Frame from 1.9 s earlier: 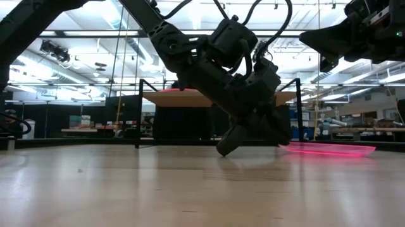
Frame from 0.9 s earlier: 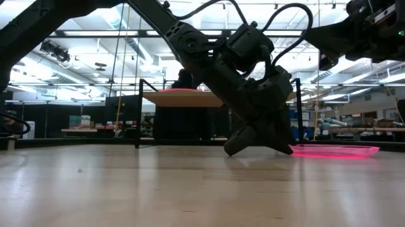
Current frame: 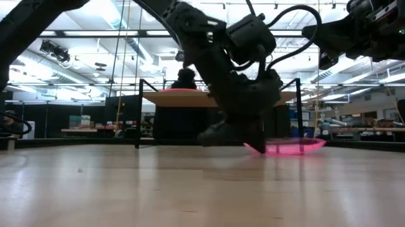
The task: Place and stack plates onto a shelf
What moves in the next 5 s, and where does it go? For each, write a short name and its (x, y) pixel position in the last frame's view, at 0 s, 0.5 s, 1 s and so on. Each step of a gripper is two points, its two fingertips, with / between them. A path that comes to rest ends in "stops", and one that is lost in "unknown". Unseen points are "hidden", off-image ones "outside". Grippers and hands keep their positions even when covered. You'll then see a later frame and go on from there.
translucent pink plate: (285, 146) (235, 118) (200, 72) (187, 65) (188, 84) (188, 89) (186, 90) (183, 91) stops
robot's left gripper: (265, 152)/(265, 152) (211, 114)/(211, 114) (172, 42)/(172, 42) (186, 59)/(186, 59) (185, 84)/(185, 84) (187, 86)/(188, 87) (186, 71)/(187, 72) (193, 69)/(193, 69) (180, 55)/(180, 55) (148, 68)/(148, 67) (128, 75)/(128, 75)
robot's right gripper: (301, 31)/(301, 31) (302, 31)/(302, 31) (303, 30)/(303, 30) (303, 29)/(302, 30) (302, 30)/(302, 30) (302, 31)/(302, 31) (301, 32)/(301, 32) (295, 39)/(294, 39) (277, 53)/(277, 53) (289, 71)/(289, 71) (301, 72)/(301, 72)

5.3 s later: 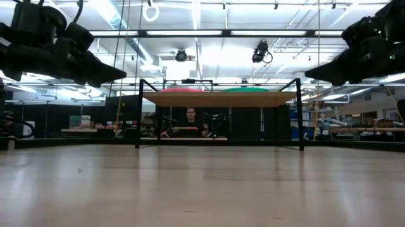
robot's left gripper: (126, 74)/(126, 74) (117, 69)/(117, 68) (111, 64)/(111, 63) (112, 67)/(111, 67) (112, 66)/(112, 66) (112, 63)/(112, 62) stops
robot's right gripper: (304, 74)/(304, 74) (310, 61)/(310, 61) (310, 61)/(310, 61) (307, 65)/(307, 65) stops

